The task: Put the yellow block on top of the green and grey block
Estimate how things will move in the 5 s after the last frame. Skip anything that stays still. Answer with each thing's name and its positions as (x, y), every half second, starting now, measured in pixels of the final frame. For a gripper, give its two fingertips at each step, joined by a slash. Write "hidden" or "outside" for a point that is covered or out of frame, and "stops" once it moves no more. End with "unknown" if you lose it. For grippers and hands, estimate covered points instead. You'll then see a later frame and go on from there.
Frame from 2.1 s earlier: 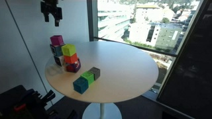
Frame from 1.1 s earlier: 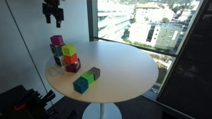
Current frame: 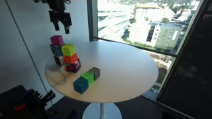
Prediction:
yellow block: (69, 50) (69, 50) (69, 50) (69, 50) (69, 50) (69, 50) (69, 50) (69, 50) (72, 47) (75, 48) (77, 52)
gripper: (67, 34)/(58, 31) (68, 40)/(58, 37) (70, 44)/(60, 41) (71, 44)/(61, 42) (71, 45)/(61, 43) (71, 50)/(61, 47) (73, 50)/(63, 47) (72, 51)/(66, 49) (75, 48)/(70, 46) (78, 48)/(73, 47) (81, 52)/(76, 50)

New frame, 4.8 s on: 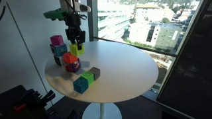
yellow block: (77, 49) (78, 55) (80, 60) (83, 62) (85, 64) (87, 66) (88, 66) (89, 67) (89, 67) stops
gripper: (80, 50)/(75, 48) (81, 56)/(76, 54) (83, 61)/(79, 58) (86, 63)/(81, 61) (88, 66)/(83, 63) (90, 67)/(85, 64) (91, 67)/(86, 65) (91, 68)/(87, 65) (92, 68)/(87, 66) stops

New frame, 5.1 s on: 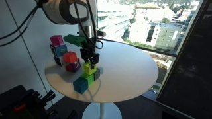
gripper: (92, 69)/(88, 67) (93, 69)/(87, 66) (95, 69)/(86, 64) (96, 66)/(86, 61) (92, 60)/(83, 55) (86, 53)/(76, 49) (78, 46)/(69, 43) (75, 38)/(65, 36) (73, 32)/(63, 30) (70, 27)/(60, 25) (67, 24)/(57, 22)

